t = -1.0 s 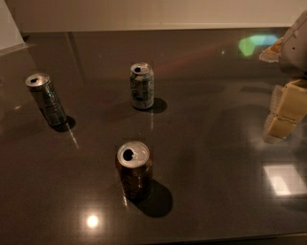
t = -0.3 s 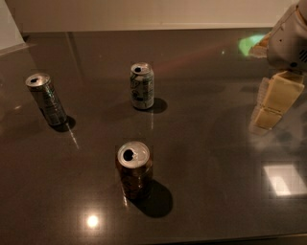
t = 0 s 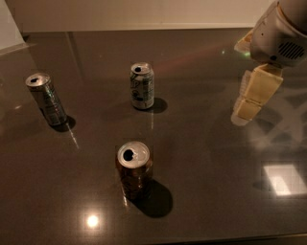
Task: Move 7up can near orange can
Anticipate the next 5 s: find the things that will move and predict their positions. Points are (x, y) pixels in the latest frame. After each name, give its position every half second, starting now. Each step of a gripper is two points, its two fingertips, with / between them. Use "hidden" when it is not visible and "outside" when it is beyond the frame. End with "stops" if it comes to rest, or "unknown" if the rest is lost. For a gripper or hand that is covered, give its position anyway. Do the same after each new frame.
7up can: (142, 86) (142, 86) (142, 86) (142, 86) (142, 86) (142, 86) (142, 86) (143, 85) (144, 82) (151, 89) (157, 96)
robot gripper: (237, 123)/(235, 48) (205, 112)/(210, 46) (177, 103)/(189, 46) (163, 100)/(181, 49) (152, 96)/(174, 49) (142, 99)/(163, 54) (136, 101)/(155, 59) (135, 96)/(147, 65) (138, 87)/(145, 68) (147, 94)/(152, 71) (156, 102)/(158, 73)

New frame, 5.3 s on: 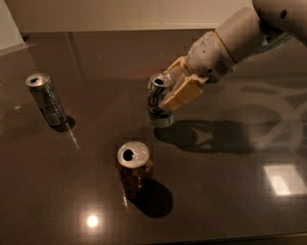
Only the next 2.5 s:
7up can: (161, 100) (160, 114) (159, 127) (159, 134) (158, 137) (157, 137)
robot gripper: (162, 107)/(163, 75) (163, 122)/(157, 90) (164, 138)/(152, 105) (163, 147)/(150, 112) (162, 150)/(148, 115) (162, 150)/(148, 115)

